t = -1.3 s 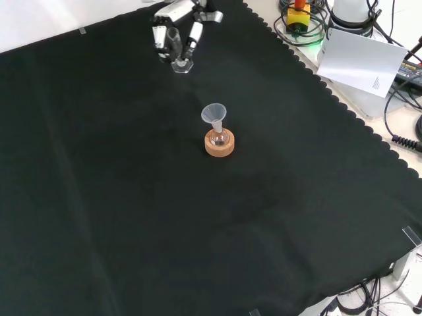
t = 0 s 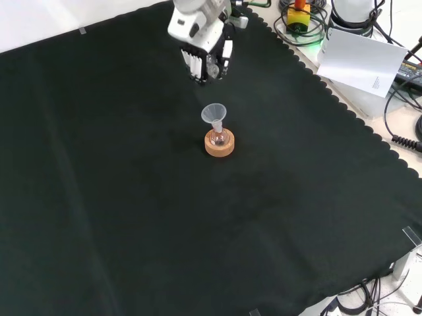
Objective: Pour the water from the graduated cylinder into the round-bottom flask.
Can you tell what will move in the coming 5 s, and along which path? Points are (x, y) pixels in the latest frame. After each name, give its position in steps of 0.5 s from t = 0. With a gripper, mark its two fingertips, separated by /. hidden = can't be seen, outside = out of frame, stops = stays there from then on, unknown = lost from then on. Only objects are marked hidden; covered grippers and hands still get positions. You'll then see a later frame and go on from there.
clear graduated cylinder: (211, 68) (214, 75) (214, 77) (212, 79) (213, 82) (213, 82) (212, 80) stops
robot gripper: (204, 80)/(219, 76) (206, 88)/(221, 83) (205, 90)/(220, 85) (204, 92)/(219, 86) (205, 94)/(219, 88) (205, 93)/(219, 87) (204, 91)/(218, 84) (203, 89)/(217, 82) stops

